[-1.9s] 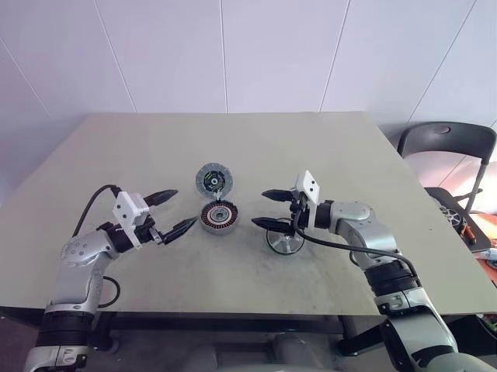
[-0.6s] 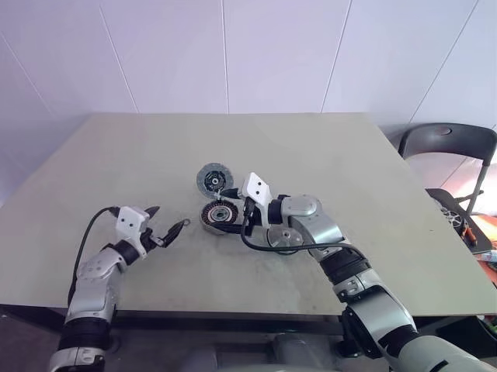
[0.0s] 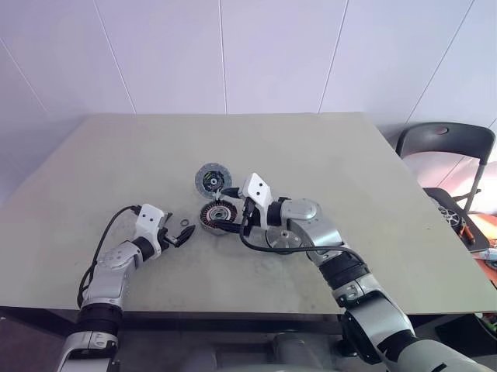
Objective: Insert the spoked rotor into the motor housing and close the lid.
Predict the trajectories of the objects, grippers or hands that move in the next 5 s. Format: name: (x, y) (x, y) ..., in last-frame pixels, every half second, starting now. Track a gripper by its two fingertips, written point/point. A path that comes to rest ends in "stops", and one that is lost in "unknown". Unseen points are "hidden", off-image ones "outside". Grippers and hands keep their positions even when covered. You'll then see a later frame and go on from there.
small metal ring: (186, 222) (186, 222) (182, 221) (194, 198) (208, 205) (220, 210) (220, 211) stops
left gripper: (172, 213)/(196, 226) (174, 215)/(197, 225) (180, 217)/(185, 219) (192, 193)/(196, 196) (206, 199)/(210, 203) (218, 204)/(221, 208) (219, 205)/(222, 210) (218, 202)/(222, 209) (210, 183)/(220, 196) (197, 191)/(201, 196) (185, 195)/(187, 197)
right gripper: (221, 191)/(210, 223) (220, 188)/(208, 219) (220, 188)/(207, 219) (235, 184)/(222, 210) (242, 184)/(227, 209) (247, 184)/(231, 208) (247, 183)/(232, 207) (246, 183)/(231, 207) (239, 185)/(225, 207) (220, 203)/(215, 214) (220, 204)/(217, 212)

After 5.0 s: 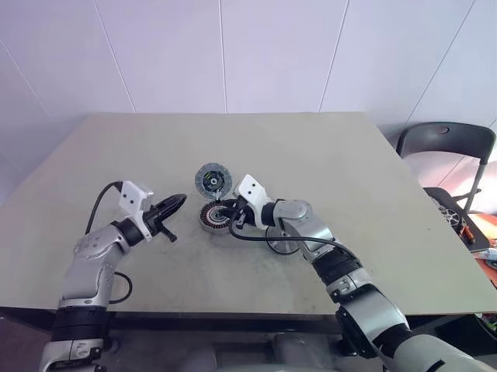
left gripper: (185, 195)/(187, 197) (175, 193)/(193, 205) (179, 195)/(197, 207) (178, 194)/(197, 207) (178, 194)/(197, 206) (179, 195)/(197, 206) (179, 195)/(197, 207) (176, 193)/(194, 206) stops

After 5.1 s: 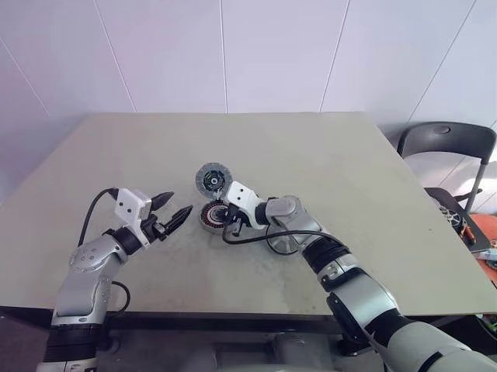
spoked rotor: (285, 236) (285, 236) (284, 236) (284, 236) (283, 236) (280, 236) (280, 236) (280, 236) (279, 232) (279, 229) (238, 214)
left gripper: (174, 192)/(193, 205) (175, 192)/(193, 205) (176, 193)/(194, 206) (177, 193)/(196, 206) (178, 194)/(197, 207) (176, 192)/(195, 205) (182, 195)/(200, 208) (182, 198)/(200, 212) (182, 197)/(199, 212) (181, 197)/(198, 212) (168, 199)/(186, 213)
right gripper: (217, 212)/(216, 216) (217, 210)/(216, 214) (216, 208)/(215, 212) (214, 206)/(214, 209) (212, 203)/(213, 207) (217, 200)/(217, 204) (273, 205)/(272, 208) (281, 210)/(280, 237) (278, 213)/(276, 241) (275, 215)/(273, 243) (232, 201)/(232, 230)

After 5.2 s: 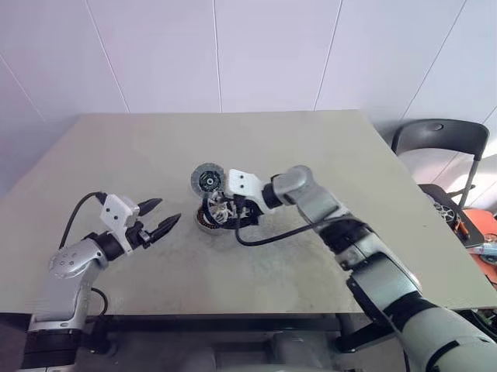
spoked rotor: (221, 208) (218, 207) (216, 207) (215, 206) (216, 207) (216, 210) (213, 215) stops
left gripper: (163, 199)/(182, 214) (162, 204)/(181, 218) (162, 202)/(181, 216) (162, 202)/(181, 217) (162, 204)/(180, 219) (162, 203)/(180, 217) (162, 202)/(181, 217) (163, 200)/(182, 215) (165, 201)/(184, 215) (167, 201)/(187, 215) (161, 210)/(182, 225)
right gripper: (215, 195)/(215, 225) (214, 195)/(212, 223) (213, 195)/(211, 222) (212, 194)/(212, 221) (213, 195)/(215, 222) (211, 194)/(215, 218) (209, 196)/(214, 214) (215, 208)/(216, 219) (214, 205)/(214, 217) (212, 202)/(212, 214) (218, 208)/(220, 230)

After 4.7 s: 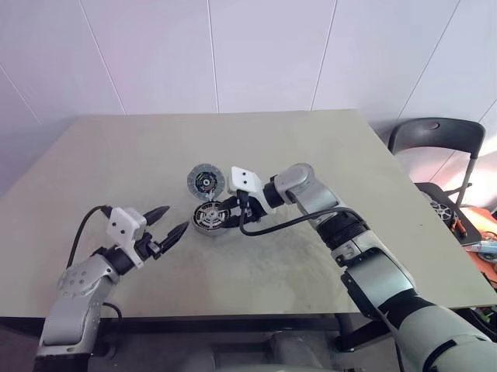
spoked rotor: (212, 215) (213, 215) (209, 219) (209, 230) (210, 236) (210, 236) (210, 236) (210, 232) (209, 228) (210, 237) (209, 239)
round motor housing: (212, 219) (213, 219) (209, 222) (209, 233) (210, 239) (210, 239) (210, 239) (210, 236) (209, 232) (210, 240) (209, 242)
round gray lid with circuit board: (207, 182) (208, 182) (206, 185) (205, 195) (199, 201) (199, 201) (199, 201) (210, 196) (222, 192) (228, 202) (231, 205)
left gripper: (170, 206)/(189, 222) (155, 213)/(177, 227) (157, 217)/(179, 230) (160, 217)/(182, 230) (161, 216)/(182, 230) (163, 213)/(185, 226) (162, 208)/(182, 222) (160, 214)/(181, 228) (158, 220)/(179, 234) (156, 221)/(178, 236) (153, 224)/(176, 237)
right gripper: (217, 207)/(220, 226) (218, 209)/(220, 233) (215, 219)/(215, 235) (219, 233)/(218, 246) (219, 232)/(221, 260) (214, 217)/(220, 234) (222, 223)/(231, 241) (222, 227)/(231, 242) (222, 230)/(230, 243) (221, 238)/(227, 252) (219, 239)/(224, 255)

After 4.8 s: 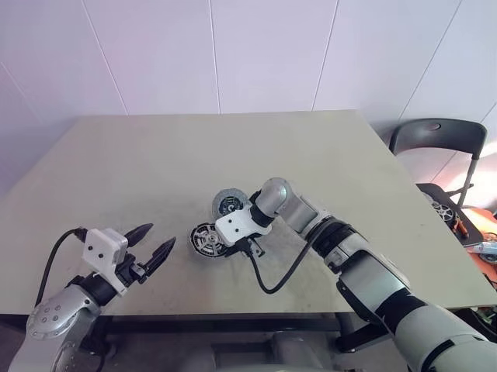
spoked rotor: (210, 239) (209, 238) (207, 237) (206, 236) (208, 232) (209, 229) (204, 235) stops
round motor housing: (210, 243) (209, 241) (207, 240) (206, 239) (208, 235) (209, 233) (204, 238) stops
round gray lid with circuit board: (231, 206) (229, 204) (227, 202) (225, 200) (224, 200) hidden hidden hidden (239, 215) (230, 216) (215, 217)
left gripper: (153, 224)/(176, 237) (153, 224)/(176, 237) (153, 224)/(176, 237) (155, 224)/(177, 238) (159, 229)/(182, 242) (158, 233)/(180, 246) (158, 227)/(180, 242) (158, 222)/(179, 237) (157, 218)/(178, 233) (157, 214)/(178, 228) (157, 212)/(179, 226)
right gripper: (220, 241)/(224, 257) (219, 236)/(224, 253) (218, 232)/(223, 249) (218, 228)/(223, 246) (220, 229)/(226, 245) (222, 232)/(228, 245) (220, 229)/(225, 246) (236, 222)/(240, 233) (253, 216)/(254, 221) (234, 215)/(235, 220) (208, 220)/(209, 224)

